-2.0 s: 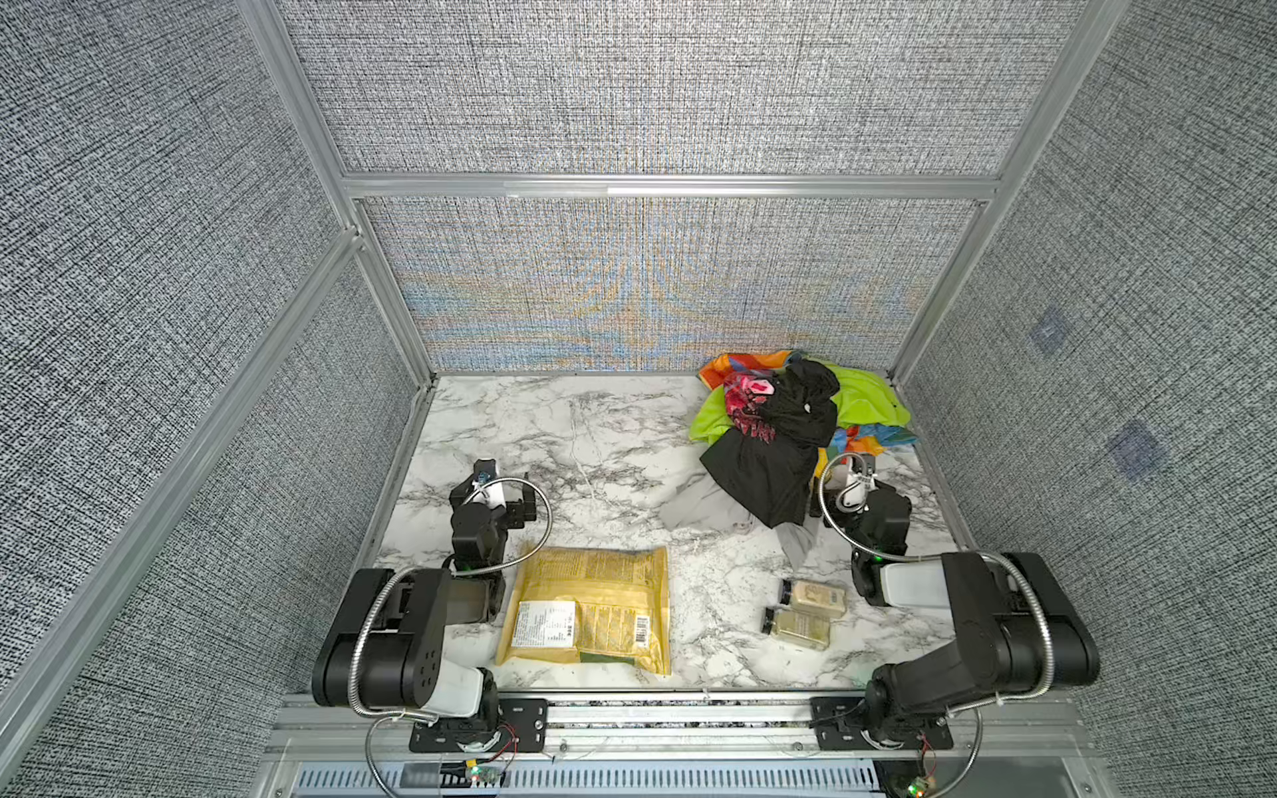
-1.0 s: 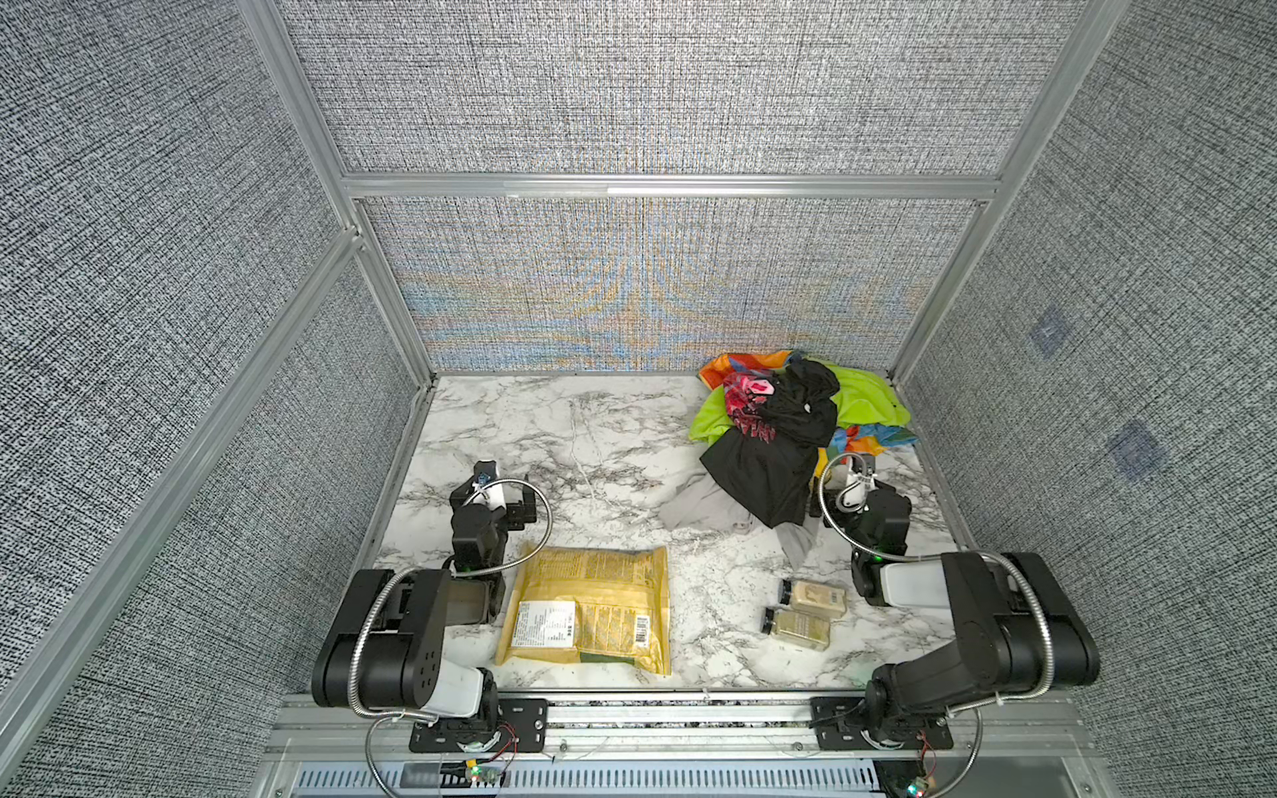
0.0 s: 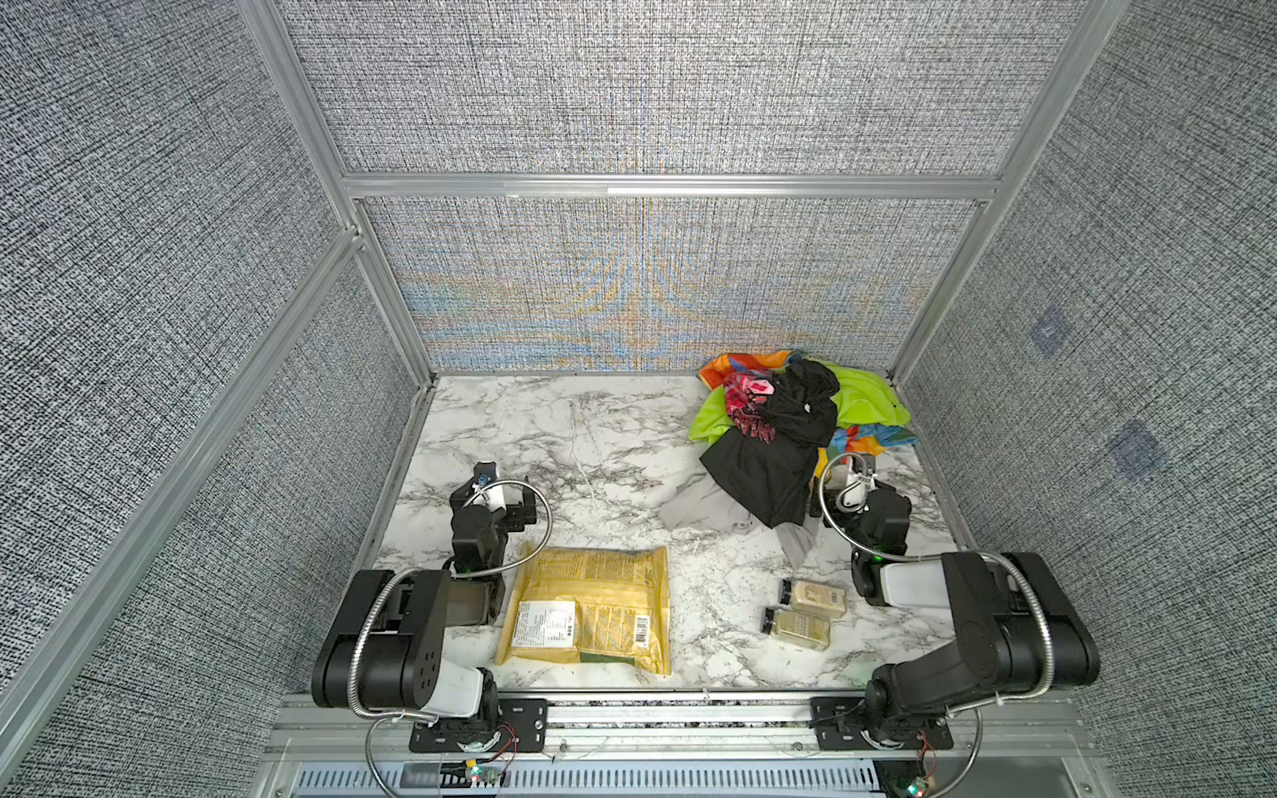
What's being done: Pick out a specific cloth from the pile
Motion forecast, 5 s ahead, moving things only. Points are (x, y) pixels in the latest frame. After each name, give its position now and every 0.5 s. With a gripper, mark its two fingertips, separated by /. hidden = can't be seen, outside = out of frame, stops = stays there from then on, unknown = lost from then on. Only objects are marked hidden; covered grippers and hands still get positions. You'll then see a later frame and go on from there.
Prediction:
pink patterned cloth: (750, 403) (750, 403) (750, 403) (750, 403) (752, 403) (763, 403) (785, 401) (788, 403) (788, 403) (782, 400) (763, 382)
left gripper: (523, 501)/(519, 505) (527, 455)/(523, 459) (560, 370)/(556, 374) (591, 388)/(588, 392) (600, 400)/(598, 404) (607, 403)/(605, 407) (609, 405)/(607, 409) (611, 406)/(609, 410) stops
right gripper: (824, 491)/(828, 495) (829, 460)/(834, 464) (825, 413)/(831, 410) (771, 408)/(781, 391) (756, 405)/(765, 387) (784, 408)/(788, 400) (808, 417)/(813, 408) (797, 452)/(807, 432) (793, 500)/(800, 480) (816, 432)/(818, 426) (824, 367)/(826, 361)

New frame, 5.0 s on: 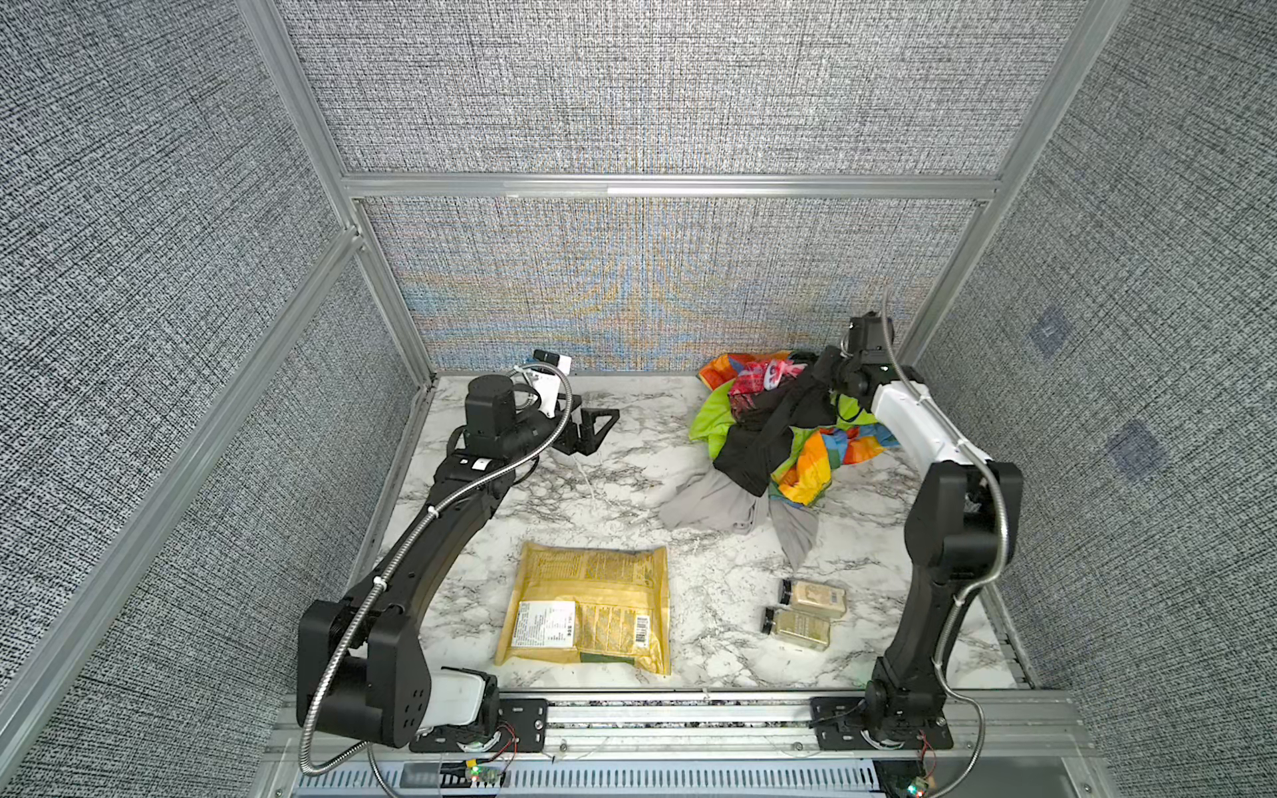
light grey cloth: (742, 511) (742, 511) (742, 511) (742, 511) (742, 511) (742, 511) (742, 511) (742, 510) (736, 505) (725, 476) (704, 400)
left gripper: (620, 409)/(619, 413) (622, 410)/(620, 414) (625, 411)/(623, 415) (636, 422)/(634, 426) (687, 473)/(680, 480) (720, 508)/(708, 525) (718, 500)/(704, 521) (711, 491)/(705, 499) (713, 467)/(709, 473) (720, 410)/(716, 416) (696, 301)/(692, 305)
right gripper: (824, 363)/(826, 357) (814, 409)/(819, 396) (796, 448)/(804, 431) (740, 498)/(748, 490) (762, 511)/(768, 505) (786, 520)/(792, 514) stops

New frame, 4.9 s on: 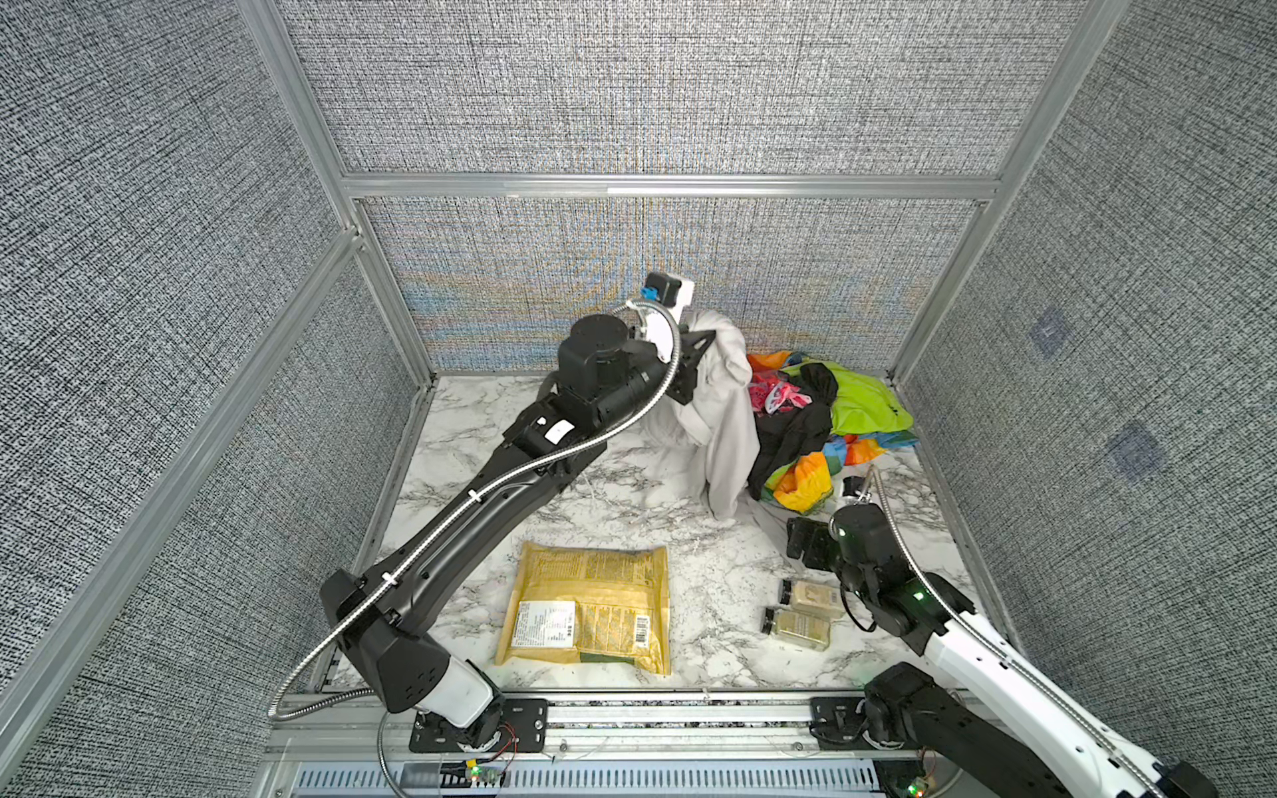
light grey cloth: (714, 419) (674, 349) (575, 323) (517, 313) (542, 358) (568, 402) (587, 457) (592, 463) (592, 463) (579, 449) (566, 444)
left gripper: (716, 331)/(712, 335) (638, 217)/(635, 221) (523, 154)/(519, 156) (447, 126)/(441, 128) (492, 210)/(487, 213) (538, 295)/(533, 299) (589, 399)/(587, 405) (606, 442)/(604, 448) (615, 458)/(613, 464) (601, 435)/(599, 441) (583, 426)/(586, 443)
right gripper: (786, 523)/(792, 517) (790, 525)/(796, 519) (792, 525)/(798, 521) (770, 525)/(778, 523) (753, 516)/(760, 513) (736, 508)/(742, 504) (730, 505)/(736, 501) (733, 511)/(739, 507) stops

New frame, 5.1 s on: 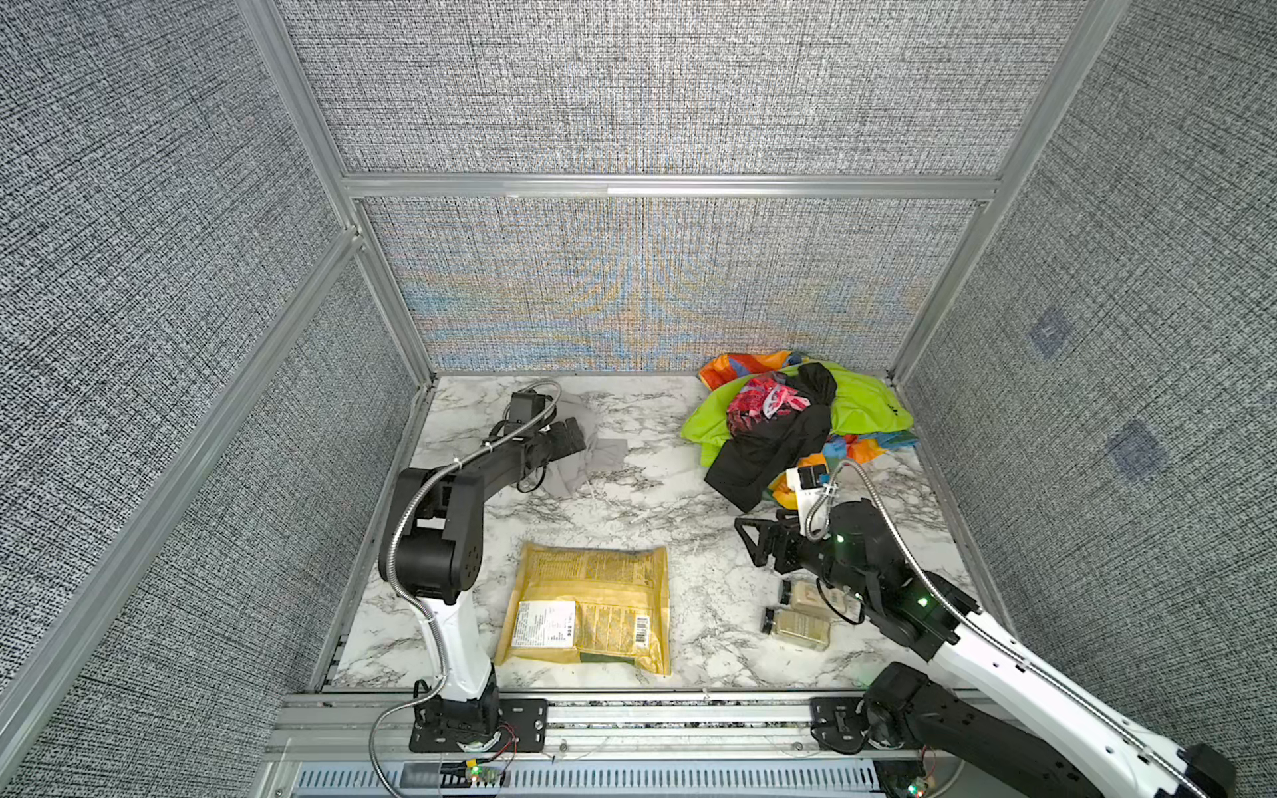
left gripper: (581, 425)/(585, 443) (573, 403)/(579, 419) (548, 442)/(554, 449) (530, 490)/(532, 495) (529, 498)/(524, 502) stops
right gripper: (732, 521)/(738, 517) (736, 521)/(742, 517) (738, 517)/(744, 513) (744, 511)/(750, 507) (747, 509)/(753, 506) (775, 499)/(781, 498) (820, 491)/(824, 492) stops

